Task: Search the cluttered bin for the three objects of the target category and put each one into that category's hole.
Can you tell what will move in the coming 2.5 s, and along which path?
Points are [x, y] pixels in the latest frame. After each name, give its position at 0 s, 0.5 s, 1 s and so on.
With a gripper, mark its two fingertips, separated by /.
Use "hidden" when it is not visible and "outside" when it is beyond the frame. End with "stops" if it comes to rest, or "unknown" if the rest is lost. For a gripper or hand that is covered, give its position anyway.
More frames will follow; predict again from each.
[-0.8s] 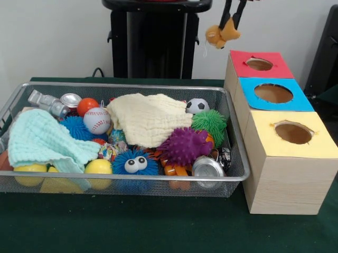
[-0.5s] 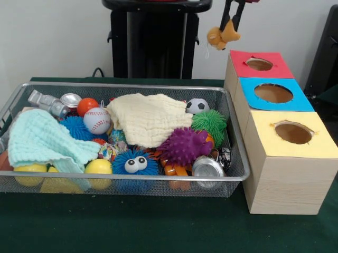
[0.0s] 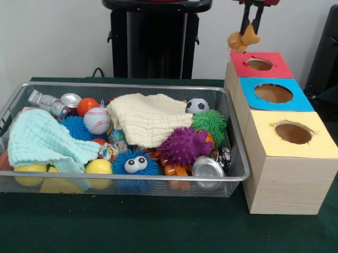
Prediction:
small orange plush animal: [243, 40] [265, 37] [263, 57] [264, 68] [272, 66] [277, 64]
gripper: [247, 34]/[246, 34] [267, 32]/[267, 32] [265, 50]/[265, 50] [267, 66]/[267, 66] [276, 63]/[276, 63] [283, 50]/[282, 50]

